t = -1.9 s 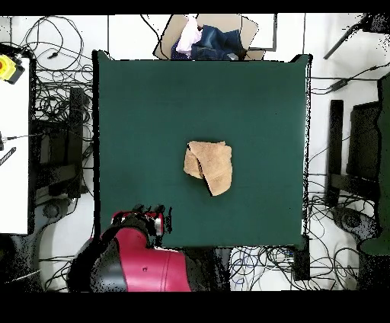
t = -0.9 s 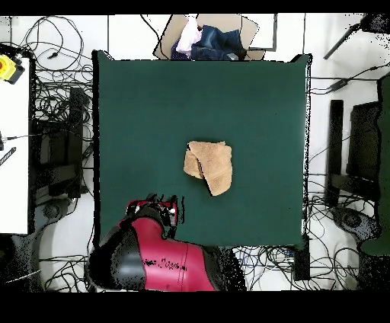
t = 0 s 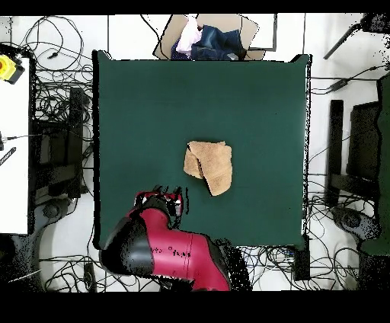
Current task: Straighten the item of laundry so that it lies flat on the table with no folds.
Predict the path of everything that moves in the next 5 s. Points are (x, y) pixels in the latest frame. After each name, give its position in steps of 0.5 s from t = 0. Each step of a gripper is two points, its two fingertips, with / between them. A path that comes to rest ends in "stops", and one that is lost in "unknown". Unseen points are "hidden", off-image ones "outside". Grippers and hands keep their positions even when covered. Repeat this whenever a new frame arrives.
gripper: (164, 188)/(178, 188) (165, 187)/(178, 187) (164, 188)/(176, 188) (164, 189)/(177, 189) (165, 189)/(177, 189) (166, 187)/(178, 187) (170, 183)/(181, 183) (174, 180)/(185, 180) (176, 175)/(187, 175) (182, 164)/(194, 165) (188, 156)/(200, 157)

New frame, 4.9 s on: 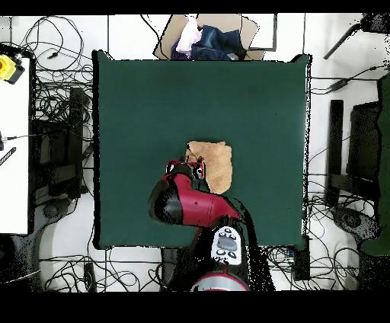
gripper: (187, 158)/(198, 159) (190, 152)/(201, 152) (190, 148)/(201, 148) (186, 153)/(197, 153) (183, 158)/(194, 158) (186, 162)/(196, 162) (185, 165)/(195, 165) (180, 174)/(191, 174) (179, 175)/(189, 175) (182, 173)/(182, 173) (179, 173)/(179, 173)

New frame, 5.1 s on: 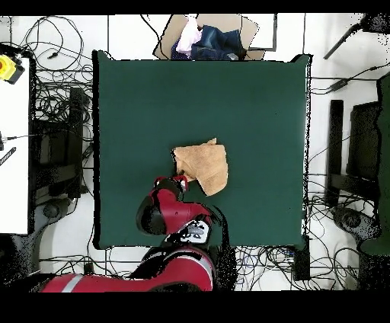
tan towel: (203, 166) (200, 166) (188, 168) (173, 173) (165, 177) (158, 189) (151, 203) (151, 209) (151, 210) (155, 210) (173, 205)
gripper: (179, 173)/(179, 173) (176, 173)/(176, 173) (170, 176)/(170, 176) (159, 183)/(159, 183) (155, 188)/(155, 188) (149, 200)/(149, 200) (139, 226)/(139, 226) (143, 231)/(143, 231) (143, 234)/(143, 234) (147, 233)/(147, 233) (163, 229)/(163, 229)

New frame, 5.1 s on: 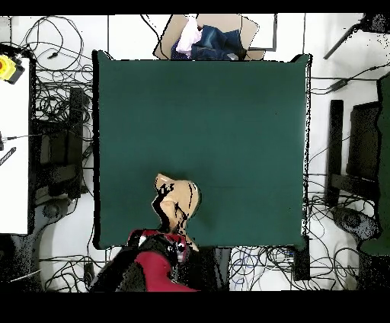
tan towel: (177, 204) (202, 193) (222, 188) (234, 188) (244, 190) (248, 191) (247, 187) (245, 186) (242, 191) (244, 196) (251, 199)
gripper: (173, 226)/(173, 226) (200, 219)/(200, 219) (224, 215)/(224, 215) (240, 216)/(240, 216) (251, 216)/(251, 216) (261, 217)/(261, 217) (261, 208)/(261, 208) (253, 207)/(253, 207) (253, 219)/(253, 219) (256, 226)/(256, 226) (266, 226)/(266, 226)

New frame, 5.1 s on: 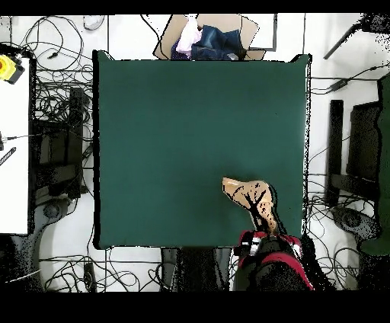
tan towel: (253, 199) (262, 199) (262, 200) (265, 198) (267, 191) (264, 185) (255, 186) (247, 186) (237, 188) (225, 190) (214, 194)
gripper: (269, 227)/(269, 227) (274, 228)/(274, 228) (278, 226)/(278, 226) (283, 226)/(283, 226) (287, 219)/(287, 219) (269, 211)/(269, 211) (252, 206)/(252, 206) (230, 200)/(230, 200) (213, 203)/(213, 203) (194, 202)/(194, 202) (180, 208)/(180, 208)

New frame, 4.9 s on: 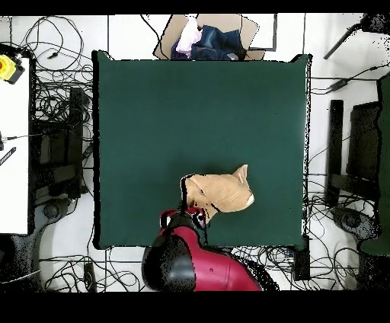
tan towel: (218, 193) (204, 197) (196, 201) (191, 201) (189, 200) (188, 198) (187, 197) (186, 196) (182, 192) stops
gripper: (186, 203)/(186, 203) (173, 210)/(173, 210) (161, 211)/(161, 211) (154, 211)/(154, 211) (151, 206)/(151, 206) (150, 201)/(150, 201) (150, 199)/(150, 199) (148, 198)/(148, 198) (143, 194)/(154, 195) (141, 190)/(152, 192) (144, 186)/(155, 188)

